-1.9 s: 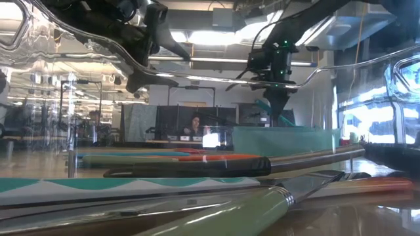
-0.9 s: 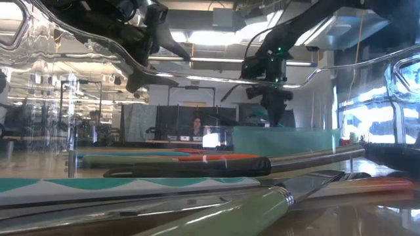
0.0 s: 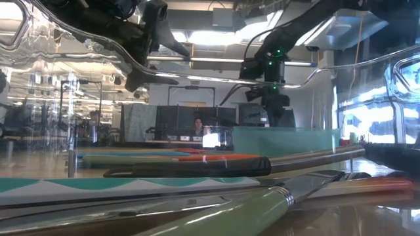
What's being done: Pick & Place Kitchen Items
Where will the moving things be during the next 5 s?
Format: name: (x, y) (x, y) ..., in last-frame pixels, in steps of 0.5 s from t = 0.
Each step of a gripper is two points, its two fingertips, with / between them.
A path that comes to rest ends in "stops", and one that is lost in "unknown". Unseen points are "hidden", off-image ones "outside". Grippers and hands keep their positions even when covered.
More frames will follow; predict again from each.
robot's left gripper: (179, 82)/(189, 57) (179, 83)/(190, 58) (178, 84)/(190, 60) (178, 84)/(190, 60) (179, 83)/(189, 59) (177, 75)/(185, 43) (151, 86)/(163, 50) (114, 93)/(121, 51) (45, 126)/(37, 103) (72, 127)/(67, 115) (96, 125)/(95, 125)
robot's right gripper: (272, 130)/(271, 129) (276, 130)/(275, 129) (280, 129)/(280, 128) (260, 101)/(261, 101) (236, 71)/(236, 73) (229, 43)/(227, 48) (229, 21)/(225, 27) outside outside outside outside

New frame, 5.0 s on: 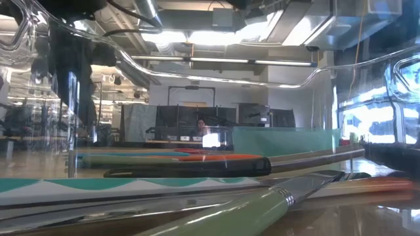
teal plastic spork: (133, 155) (133, 155) (133, 155) (133, 153) (131, 150) (140, 133) (164, 80) (178, 36) hidden hidden hidden
robot's left gripper: (96, 125)/(95, 125) (90, 137)/(79, 143) (89, 158)/(77, 168) (92, 163)/(86, 167) (90, 165)/(90, 165) (109, 143)/(109, 143) (166, 86)/(166, 85) outside outside outside outside
robot's right gripper: outside outside outside/(222, 3) outside/(220, 1) outside outside outside outside outside outside outside

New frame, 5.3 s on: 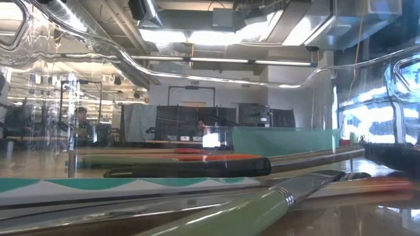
teal plastic spork: hidden hidden (240, 14) (274, 58) (285, 93) (286, 113) (281, 115) (270, 119) (258, 122) hidden hidden
robot's left gripper: outside outside outside (172, 17)/outside (169, 31)/(175, 9) (169, 32)/(174, 9) (168, 37)/(174, 15) (168, 39)/(175, 18) (171, 44)/(178, 23) stops
robot's right gripper: outside outside (220, 2)/(221, 3) (250, 49)/(251, 49) (263, 94)/(263, 94) (268, 116)/(268, 116) (270, 124)/(270, 124) (263, 126)/(263, 125) (261, 130)/(261, 130) (262, 131)/(262, 131) (259, 119)/(260, 119)

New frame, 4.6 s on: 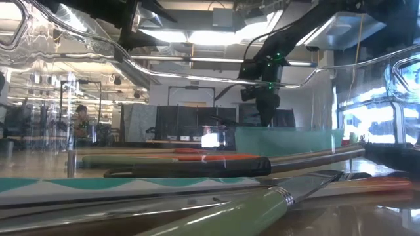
orange plastic utensil: (202, 157) (202, 157) (202, 157) (202, 157) (202, 157) (202, 157) (202, 157) (201, 157) (198, 157) (194, 157) (193, 157)
robot's left gripper: (171, 44)/(178, 23) (171, 46)/(178, 26) (177, 39)/(181, 17) (143, 51)/(141, 20) (138, 56)/(137, 29) (135, 94)/(134, 74) (147, 112)/(146, 92) (142, 145)/(145, 131) (135, 172)/(140, 164) (135, 179)/(139, 174) (136, 179)/(139, 177)
robot's right gripper: (262, 131)/(262, 131) (257, 111)/(257, 111) (243, 51)/(244, 56) (239, 8)/(238, 16) outside outside outside outside outside/(270, 22) (264, 20)/(261, 49) (261, 70)/(260, 93)

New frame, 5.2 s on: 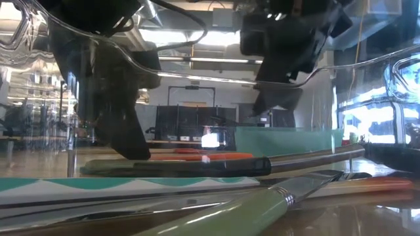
green-handled metal utensil: (156, 165) (167, 167) (167, 167) (167, 167) (164, 166) (161, 165) (161, 165) (161, 165) (161, 165) (161, 165) (157, 164)
orange plastic utensil: (193, 157) (192, 157) (189, 157) (186, 157) (183, 156) stops
robot's left gripper: (136, 178)/(139, 176) (163, 151)/(168, 146) (162, 156)/(165, 146) (154, 167)/(157, 164) (156, 152)/(159, 147) (168, 114)/(175, 106) (155, 102)/(160, 88) (138, 151)/(142, 141) (135, 152)/(140, 147) (137, 105)/(142, 102) (131, 105)/(136, 102)
robot's right gripper: (253, 87)/(252, 109) (246, 100)/(242, 118) (246, 146)/(243, 157) (238, 142)/(236, 153) (232, 128)/(229, 143) (229, 158)/(229, 164) (206, 156)/(208, 158) (208, 149)/(208, 152) (192, 125)/(191, 133) (186, 134)/(186, 137) (184, 161)/(186, 164)

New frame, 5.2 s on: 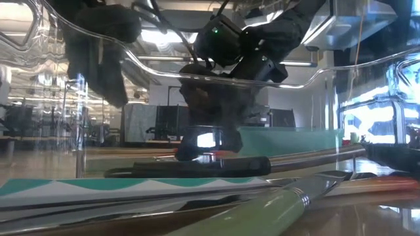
green-handled metal utensil: (155, 163) (161, 163) (161, 163) (161, 163) (155, 161) (148, 160) (144, 158) (142, 158) stops
orange plastic utensil: (182, 155) (172, 154) (169, 154) (167, 153) (176, 154) (186, 154) (193, 155) (195, 155) stops
robot's left gripper: (121, 107)/(125, 105) (94, 127)/(99, 123) (116, 132)/(120, 124) (138, 144)/(139, 140) (146, 168)/(146, 167) (122, 173)/(122, 173) (117, 160)/(117, 160) (110, 114)/(110, 114) (98, 107)/(97, 103) (100, 119)/(97, 109) (96, 137)/(91, 127)
robot's right gripper: (178, 158)/(182, 161) (168, 149)/(172, 153) (174, 124)/(174, 128) (187, 134)/(188, 137) (215, 110)/(216, 111) (226, 57)/(226, 60) (223, 56)/(222, 59) (180, 106)/(182, 116) (173, 124)/(182, 138) (175, 151)/(182, 160) (178, 171)/(185, 175)

